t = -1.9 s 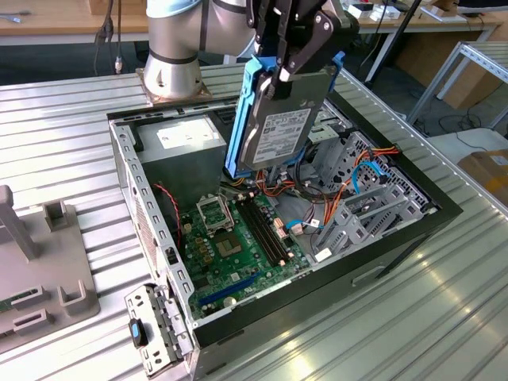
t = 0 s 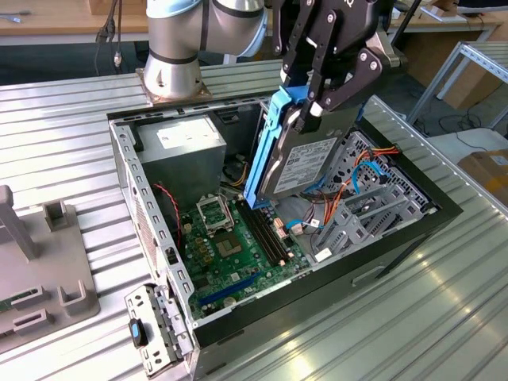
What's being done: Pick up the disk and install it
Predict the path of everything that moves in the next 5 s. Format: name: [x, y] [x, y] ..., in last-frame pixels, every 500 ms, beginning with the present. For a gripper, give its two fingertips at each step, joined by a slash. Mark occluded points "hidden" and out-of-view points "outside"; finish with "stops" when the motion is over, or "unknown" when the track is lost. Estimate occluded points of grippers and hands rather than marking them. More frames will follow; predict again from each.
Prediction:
hard disk in blue caddy: [302, 144] [307, 143] [312, 142] [313, 142] [321, 140] [332, 139] [339, 143] [350, 146] [366, 146] [381, 146] [394, 147]
black Robotiq gripper: [306, 131]/[294, 116] [311, 130]/[299, 115] [316, 129]/[304, 114] [319, 129]/[306, 113] [327, 127]/[314, 112] [339, 125]/[325, 111] [347, 131]/[332, 116] [362, 133]/[347, 118] [383, 133]/[367, 119] [403, 133]/[387, 119] [421, 133]/[404, 119]

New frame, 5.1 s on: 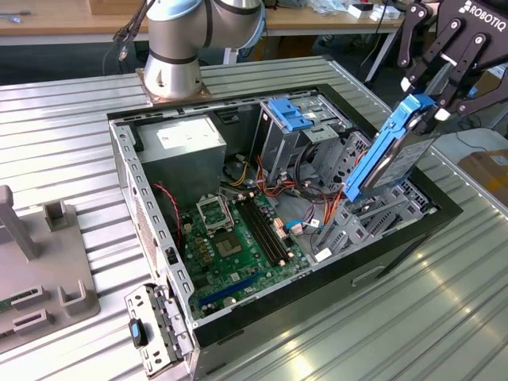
hard disk in blue caddy: [395, 147] [397, 147] [402, 146] [408, 145] [410, 152] [407, 153] [405, 154] [403, 156] [401, 159] [399, 160] [397, 162]
black Robotiq gripper: [422, 133]/[405, 118] [425, 134]/[407, 119] [432, 133]/[414, 119] [440, 133]/[421, 119] [441, 141]/[423, 127] [437, 143]/[419, 128] [434, 145]/[416, 131] [431, 148]/[413, 134] [428, 151]/[410, 137] [426, 152]/[408, 138] [423, 153]/[406, 139]

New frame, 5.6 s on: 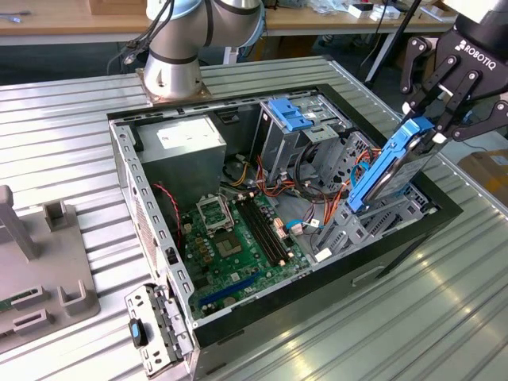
hard disk in blue caddy: [395, 164] [392, 166] [392, 167] [390, 170] [388, 173] [387, 176] [385, 179] [383, 181] [381, 184] [377, 189] [374, 192]
black Robotiq gripper: [421, 155]/[403, 141] [418, 158]/[400, 144] [417, 159]/[399, 145] [415, 162]/[398, 148] [413, 167]/[396, 152] [411, 169]/[394, 155] [409, 172]/[392, 158] [407, 175]/[390, 161] [404, 179]/[387, 165] [399, 185]/[383, 170] [395, 189]/[379, 175]

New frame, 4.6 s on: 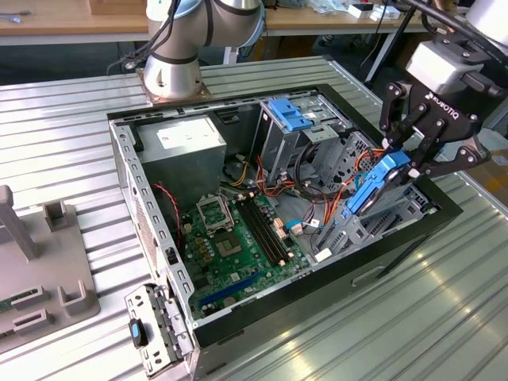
hard disk in blue caddy: [376, 190] [373, 193] [371, 197] [368, 201] [372, 198] [380, 191] [387, 184] [397, 171] [406, 159] [416, 146] [423, 140]
black Robotiq gripper: [398, 186]/[382, 171] [394, 190]/[378, 175] [391, 194]/[375, 180] [387, 199]/[372, 185] [392, 196]/[376, 181] [401, 187]/[385, 173] [411, 179]/[395, 164] [423, 164]/[405, 150] [434, 150]/[416, 136] [446, 135]/[427, 121] [456, 128]/[436, 114]

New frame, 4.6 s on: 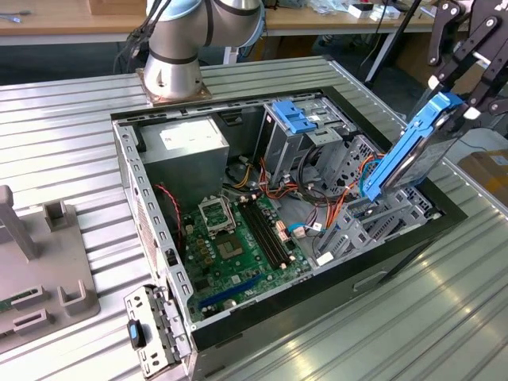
hard disk in blue caddy: [418, 144] [424, 139] [430, 135] [436, 130] [437, 133] [433, 140] [429, 147] [425, 154] [420, 160] [416, 163] [411, 165]
black Robotiq gripper: [448, 133]/[429, 118] [457, 127]/[438, 112] [466, 121]/[447, 107] [475, 115]/[455, 101] [476, 118]/[456, 103] [471, 126]/[451, 112] [466, 135]/[447, 120] [461, 143]/[442, 128] [456, 150]/[437, 135] [449, 153]/[431, 138] [443, 156]/[425, 142]

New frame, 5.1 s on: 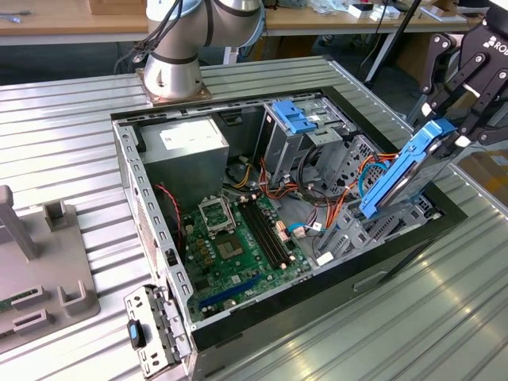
hard disk in blue caddy: [410, 166] [408, 166] [405, 166] [403, 167] [400, 166] [399, 166] [398, 167] [397, 169] [395, 172] [391, 177] [388, 182]
black Robotiq gripper: [442, 157]/[424, 143] [439, 158]/[421, 143] [436, 158]/[418, 144] [433, 159]/[414, 144] [429, 158]/[411, 144] [428, 159]/[410, 145] [427, 160]/[409, 146] [426, 162]/[408, 147] [422, 166]/[405, 152] [418, 172]/[400, 157] [413, 177]/[396, 162]

